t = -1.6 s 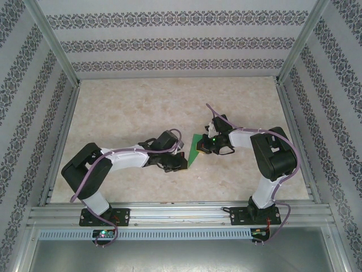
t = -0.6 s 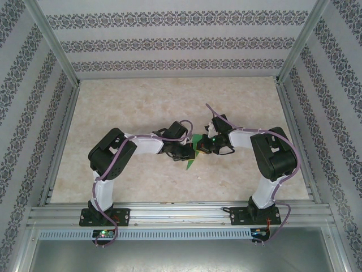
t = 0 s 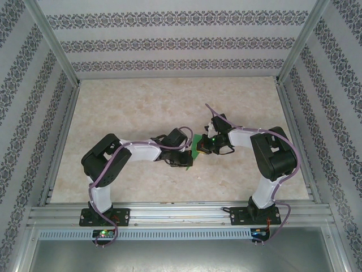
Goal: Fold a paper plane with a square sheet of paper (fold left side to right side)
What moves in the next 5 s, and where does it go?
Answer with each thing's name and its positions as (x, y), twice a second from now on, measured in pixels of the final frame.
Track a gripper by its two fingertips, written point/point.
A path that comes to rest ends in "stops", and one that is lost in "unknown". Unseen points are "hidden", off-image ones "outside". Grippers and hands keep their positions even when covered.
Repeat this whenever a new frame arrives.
green folded paper: (196, 147) (193, 145) (190, 144) (188, 143) (188, 143) (188, 143) (188, 143) (188, 143) (189, 143) (191, 138) (189, 138)
robot's left gripper: (192, 165)/(192, 165) (187, 170)/(188, 170) (181, 169)/(182, 169) (165, 148)/(167, 148) (143, 138)/(156, 138) (130, 140)/(147, 140) (130, 143)/(147, 144) (130, 144)/(147, 144) (130, 144)/(147, 145) (129, 145)/(146, 145) (135, 145)/(150, 142)
robot's right gripper: (198, 151)/(198, 151) (198, 150)/(198, 150) (194, 147)/(195, 147) (189, 144)/(189, 144) (188, 135)/(195, 134) (187, 134)/(204, 130) (182, 139)/(196, 137) (184, 141)/(194, 139) (188, 142)/(192, 141) (194, 135)/(195, 135) (199, 130)/(199, 130)

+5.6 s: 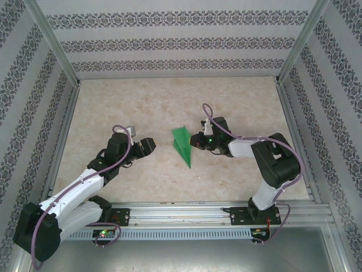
green folded paper: (183, 143) (185, 143) (186, 143) (187, 143) (188, 144) (188, 144) (188, 144) (188, 144) (189, 144) (189, 142) (189, 137)
robot's left gripper: (143, 146)/(154, 142) (143, 146)/(154, 142) (143, 146)/(154, 142) (143, 146)/(154, 142) (140, 144)/(152, 139) (132, 139)/(146, 135) (131, 139)/(145, 135) stops
robot's right gripper: (189, 142)/(189, 142) (190, 142)/(190, 142) (191, 143)/(192, 144) (191, 142)/(195, 143) (193, 142)/(202, 144) (189, 141)/(198, 142) (186, 147)/(195, 148) (185, 149)/(193, 150) (185, 150)/(192, 151) (186, 152)/(190, 152) (186, 154)/(189, 154)

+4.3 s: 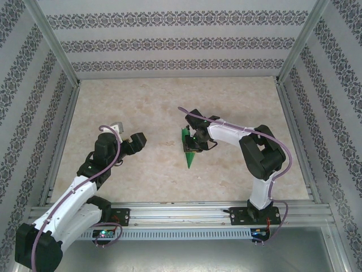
green folded paper: (189, 144) (189, 139) (190, 134) (190, 130) (189, 115) (187, 112) (188, 112) (190, 114) stops
robot's left gripper: (130, 140)/(144, 136) (130, 141)/(144, 137) (129, 141)/(143, 137) (127, 141)/(143, 139) (127, 138)/(145, 141) (127, 141)/(145, 144) stops
robot's right gripper: (187, 151)/(191, 151) (186, 152)/(189, 152) (188, 153)/(188, 153) (190, 138)/(190, 138) (190, 124)/(190, 124) (187, 120)/(187, 120) (189, 120)/(189, 120) (190, 123)/(191, 123) (189, 123)/(193, 123) stops

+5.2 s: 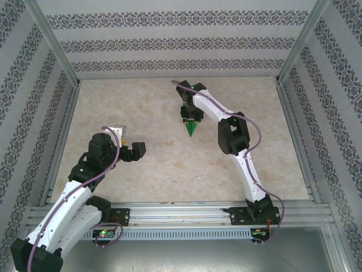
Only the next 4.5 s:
robot's left gripper: (126, 141)/(144, 144) (126, 142)/(144, 144) (123, 141)/(141, 141) (116, 136)/(135, 134) (115, 135)/(134, 132) (112, 135)/(132, 131) (110, 135)/(130, 131) (102, 140)/(123, 138) (108, 133)/(128, 134) (109, 131)/(128, 133)
robot's right gripper: (189, 122)/(195, 122) (188, 121)/(197, 121) (190, 127)/(205, 125) (220, 127)/(241, 126) (239, 130)/(260, 134) (231, 126)/(251, 126) (233, 124)/(252, 124) stops

